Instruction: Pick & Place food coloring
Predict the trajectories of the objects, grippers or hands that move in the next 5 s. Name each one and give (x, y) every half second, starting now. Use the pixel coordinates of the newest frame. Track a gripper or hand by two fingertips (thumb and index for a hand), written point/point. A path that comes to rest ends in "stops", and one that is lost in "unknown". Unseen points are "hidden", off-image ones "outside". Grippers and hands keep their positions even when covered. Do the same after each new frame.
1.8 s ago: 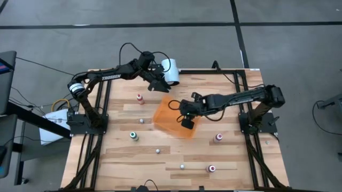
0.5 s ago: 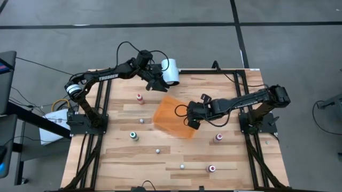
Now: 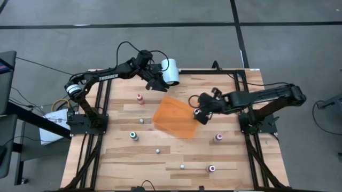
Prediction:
passer-by's hand: outside outside outside outside outside outside outside (47, 31)/(50, 36) (123, 33)/(121, 37) (196, 43)/(192, 48) (287, 66)/(287, 72)
robot's left gripper: (169, 88)/(167, 91) (167, 90)/(164, 92) (153, 89)/(156, 96) (153, 97)/(156, 104) (140, 97)/(143, 102) (140, 97)/(143, 102) (140, 98)/(143, 103) (138, 97)/(142, 104) (133, 94)/(139, 101) (136, 95)/(142, 102) (139, 93)/(145, 100)
robot's right gripper: (199, 105)/(200, 103) (214, 101)/(216, 99) (219, 107)/(220, 105) (225, 117)/(226, 116) (225, 115)/(226, 113) (224, 114)/(225, 113) (224, 114)/(225, 113) (224, 114)/(225, 113) (224, 114)/(225, 113) (223, 110)/(225, 109) (224, 110)/(225, 109)

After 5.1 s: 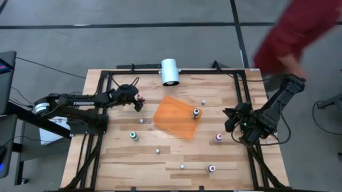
orange food coloring bottle: (141, 99) (142, 97) (144, 95) (155, 92) (155, 94) (148, 97) (143, 100) (156, 99) (161, 99) hidden hidden
robot's left gripper: (139, 93)/(145, 100) (140, 94)/(144, 98) (145, 91)/(148, 94) (159, 85)/(159, 89) (158, 89)/(155, 92) (149, 91)/(144, 95) (143, 93)/(137, 98) (160, 93)/(161, 96) (160, 93)/(163, 97) (171, 96)/(174, 101) (170, 97)/(173, 102)

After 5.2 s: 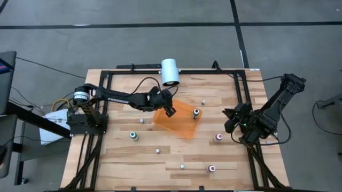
robot's left gripper: (169, 97)/(172, 101) (169, 95)/(173, 99) (170, 96)/(173, 100) (169, 96)/(173, 100) (169, 96)/(173, 101) (165, 90)/(171, 97) (146, 110)/(153, 115) (128, 124)/(138, 127) (127, 128)/(136, 132) (127, 131)/(136, 135) (127, 133)/(136, 136)

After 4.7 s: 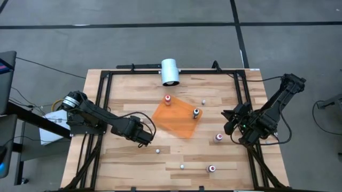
robot's left gripper: (125, 132)/(134, 135) (127, 132)/(136, 136) (127, 132)/(135, 135) (125, 132)/(133, 135) (125, 132)/(131, 135) (125, 132)/(130, 134) (130, 131)/(134, 134) (157, 129)/(158, 133) (162, 129)/(162, 134) (169, 110)/(171, 114) (172, 103)/(174, 107)

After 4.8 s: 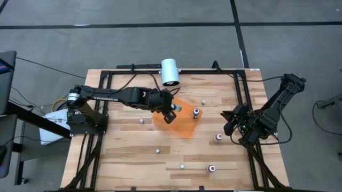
robot's left gripper: (170, 105)/(173, 108) (171, 101)/(174, 104) (171, 102)/(174, 105) (171, 100)/(174, 103) (173, 102)/(175, 105) (173, 103)/(176, 106) (173, 101)/(176, 104) (173, 101)/(176, 104) (172, 97)/(176, 102) (170, 94)/(174, 100) (172, 98)/(176, 105)
robot's right gripper: (221, 113)/(223, 112) (221, 114)/(222, 113) (221, 114)/(222, 113) (221, 114)/(222, 113) (220, 115)/(222, 113) (221, 115)/(222, 113) (221, 114)/(222, 113) (221, 115)/(222, 113) (221, 115)/(222, 113) (222, 118)/(223, 117) (223, 124)/(224, 122)

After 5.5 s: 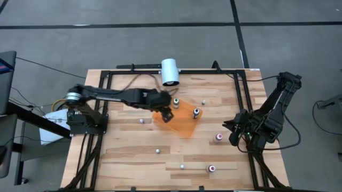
pink food coloring bottle: (217, 138) (217, 138) (217, 138) (217, 138) (217, 138) hidden hidden hidden hidden (210, 128) (211, 129)
robot's left gripper: (167, 104)/(171, 110) (149, 105)/(152, 110) (136, 102)/(140, 107) (133, 103)/(137, 108) (133, 106)/(137, 111) stops
robot's right gripper: (223, 125)/(224, 123) (226, 130)/(226, 128) (223, 137)/(223, 133) (223, 139)/(223, 132) (221, 142)/(221, 134) (217, 142)/(217, 134) (217, 141)/(218, 135) (217, 141)/(218, 136) (215, 136)/(216, 131) (212, 129)/(211, 125) (213, 131)/(211, 126)

